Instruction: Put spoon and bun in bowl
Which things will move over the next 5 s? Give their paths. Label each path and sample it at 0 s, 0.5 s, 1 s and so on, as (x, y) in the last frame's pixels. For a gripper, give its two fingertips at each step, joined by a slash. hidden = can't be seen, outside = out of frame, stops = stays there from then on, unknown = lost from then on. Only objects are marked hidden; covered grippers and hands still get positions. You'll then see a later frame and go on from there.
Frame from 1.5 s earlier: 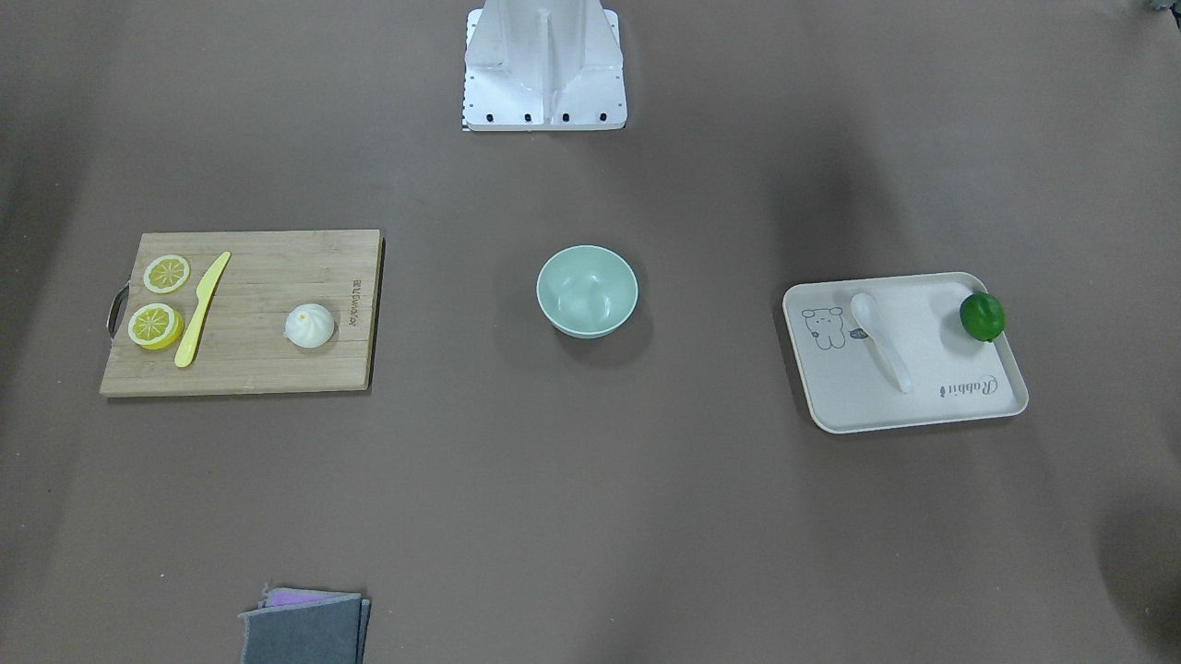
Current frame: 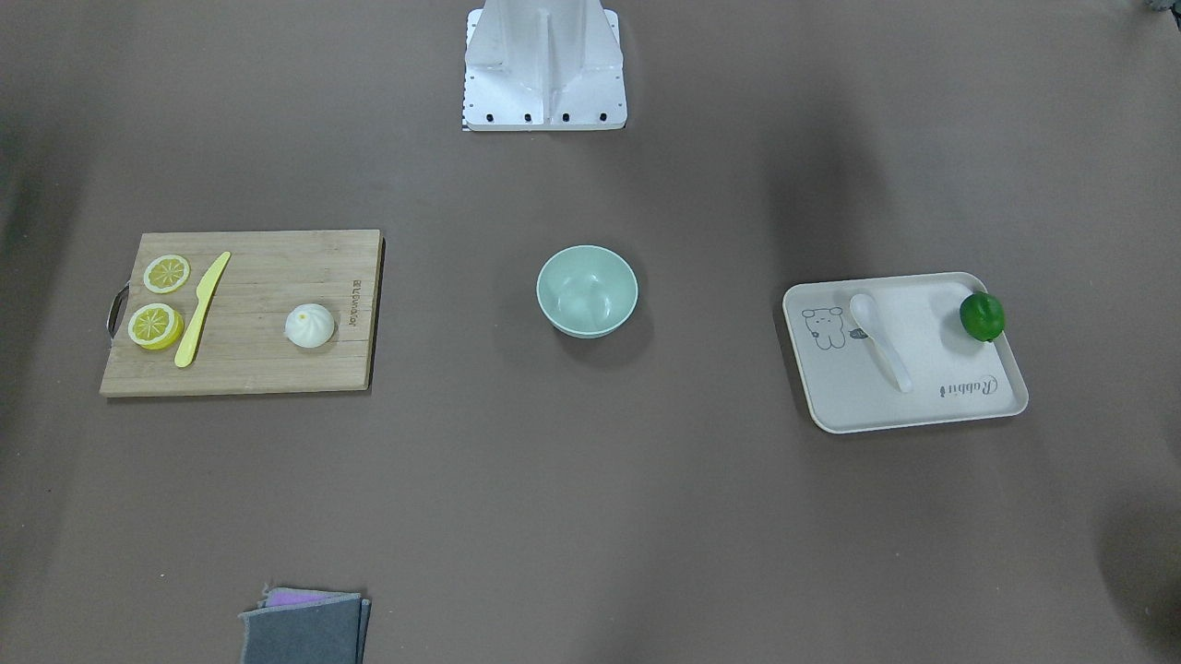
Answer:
white spoon: (880, 339) (880, 339) (880, 339) (880, 339) (880, 339) (880, 339) (880, 339) (790, 325) (692, 310) (659, 312) (628, 313)
robot's left gripper: outside outside outside/(1145, 219) (1055, 294)/(994, 286) (950, 335)/(894, 336) (916, 346)/(870, 348) (897, 348)/(875, 349) (866, 348)/(856, 347) (706, 316)/(696, 314) (613, 310)/(603, 307) (602, 314)/(584, 310)
robot's right gripper: outside outside outside (32, 286)/outside (198, 299)/(125, 308) (236, 297)/(165, 305) (242, 297)/(170, 305) (244, 297)/(172, 305) (271, 297)/(201, 304) (298, 294)/(229, 301) (319, 304)/(250, 311)

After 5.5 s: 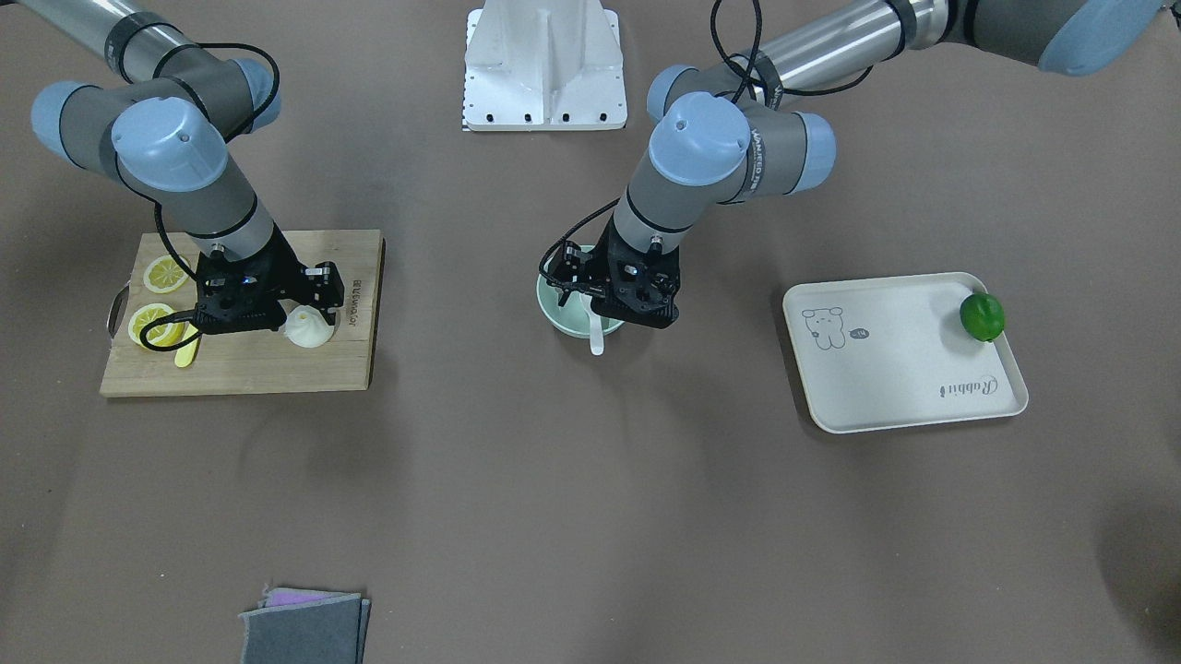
white bun: (310, 326) (338, 322) (371, 316) (486, 302) (585, 288) (572, 277) stops
robot's left gripper: (626, 316)/(563, 301) (629, 316)/(565, 301) (778, 304)/(714, 284) (931, 301)/(867, 276) (944, 300)/(881, 274) (957, 303)/(893, 278) (1052, 300)/(986, 277) (1176, 276)/(1104, 259) outside/(1147, 248) outside/(1155, 242) outside/(1160, 253)
robot's right gripper: (331, 322)/(276, 328) (318, 326)/(303, 328) (396, 311)/(386, 313) (547, 292)/(540, 293) (598, 279)/(575, 281) (538, 272)/(473, 276) (288, 328)/(214, 336) outside outside outside outside

